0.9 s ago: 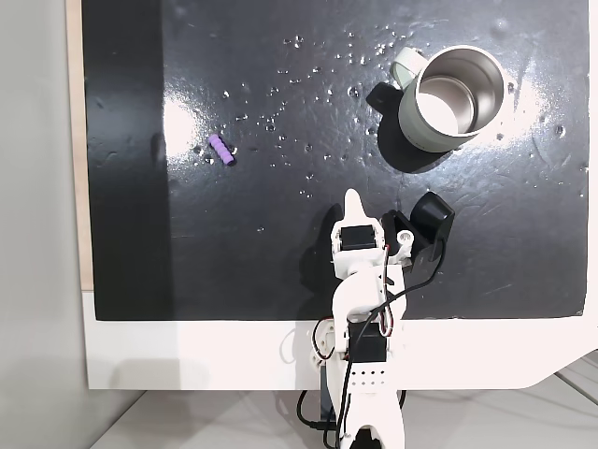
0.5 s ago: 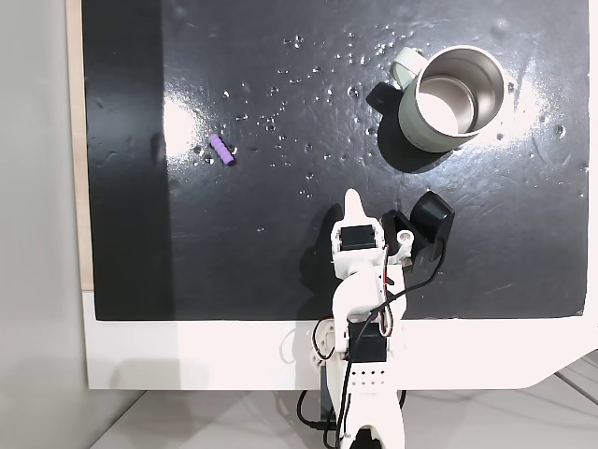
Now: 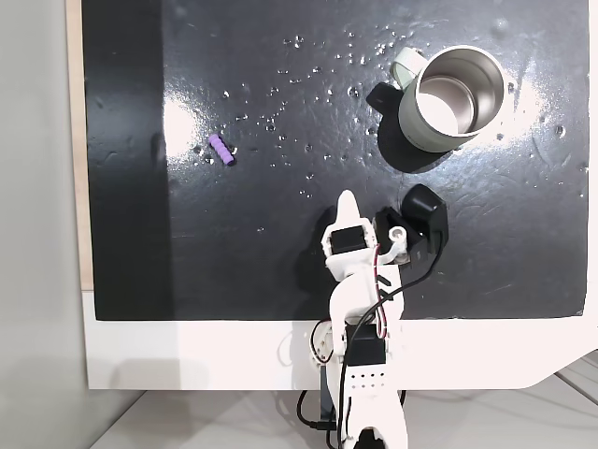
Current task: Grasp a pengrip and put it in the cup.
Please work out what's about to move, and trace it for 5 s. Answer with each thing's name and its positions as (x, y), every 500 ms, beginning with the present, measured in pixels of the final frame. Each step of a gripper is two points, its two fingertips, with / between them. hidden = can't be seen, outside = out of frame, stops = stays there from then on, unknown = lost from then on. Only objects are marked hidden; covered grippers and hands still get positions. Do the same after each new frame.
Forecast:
gripper: (352, 191)/(352, 191) (315, 177)/(315, 177) (273, 143)/(273, 143) (255, 131)/(255, 131) (249, 130)/(249, 130) (232, 125)/(207, 131) (224, 143)/(198, 156) (231, 145)/(225, 148) (236, 138)/(235, 138) (353, 83)/(351, 83) (473, 77)/(472, 77)

